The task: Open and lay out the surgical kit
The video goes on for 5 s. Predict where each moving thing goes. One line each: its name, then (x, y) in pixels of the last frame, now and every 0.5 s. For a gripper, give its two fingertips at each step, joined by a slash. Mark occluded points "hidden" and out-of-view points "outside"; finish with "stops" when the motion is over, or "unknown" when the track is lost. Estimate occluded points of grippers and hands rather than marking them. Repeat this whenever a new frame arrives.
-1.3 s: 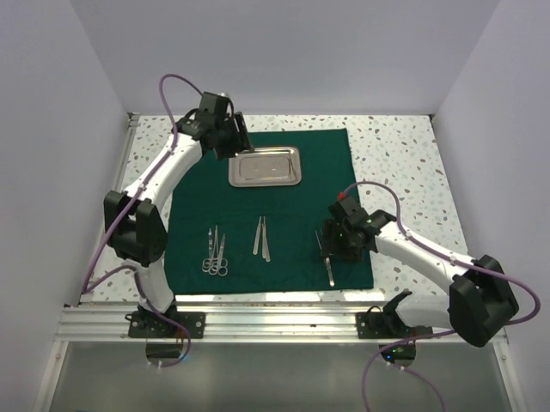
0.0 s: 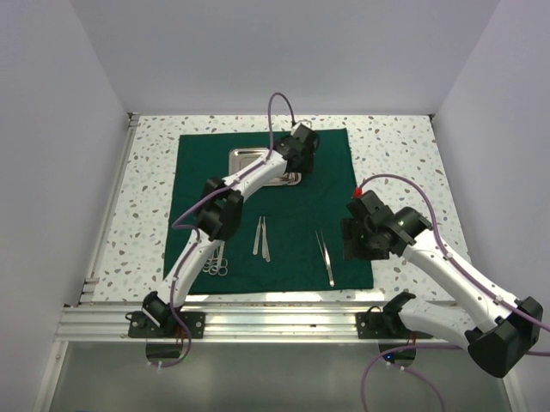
thin metal tweezers: hidden hidden (286, 167) hidden hidden (285, 170) (286, 176) (291, 187) (296, 189) (316, 219) (331, 249)
robot's left gripper: (291, 168)/(306, 169) (281, 163)/(295, 164) (278, 153)/(293, 154) (276, 161)/(290, 161) (277, 168)/(284, 169) (283, 171)/(283, 171) (279, 180)/(279, 180) (291, 192)/(291, 192) (295, 189)/(295, 189) (270, 178)/(282, 177) (229, 181)/(243, 180)
robot's right gripper: (345, 257)/(366, 257) (345, 257)/(366, 255) (345, 256)/(366, 255) (345, 256)/(366, 255) (345, 256)/(366, 255) (344, 255)/(364, 253) (324, 201)/(344, 197) (306, 193)/(321, 197) (295, 179)/(299, 183) (312, 199)/(312, 199) (332, 257)/(333, 257)

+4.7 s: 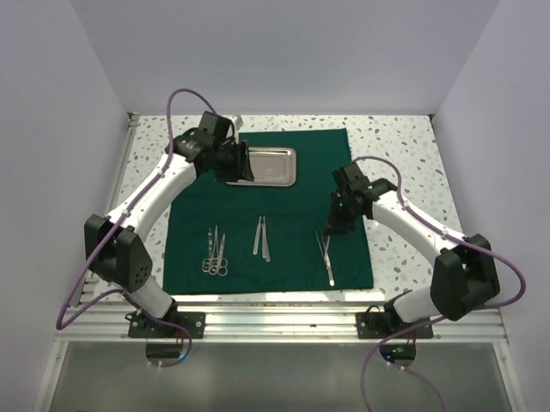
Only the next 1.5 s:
thin metal tweezers: (328, 239) (333, 256) stops
robot's left gripper: (239, 179)/(253, 178) (229, 181)/(243, 180) (221, 180)/(235, 179) (180, 163)/(198, 160)
robot's right gripper: (326, 233)/(326, 233) (326, 249)/(339, 250) (317, 220)/(340, 221) (347, 185)/(377, 189)

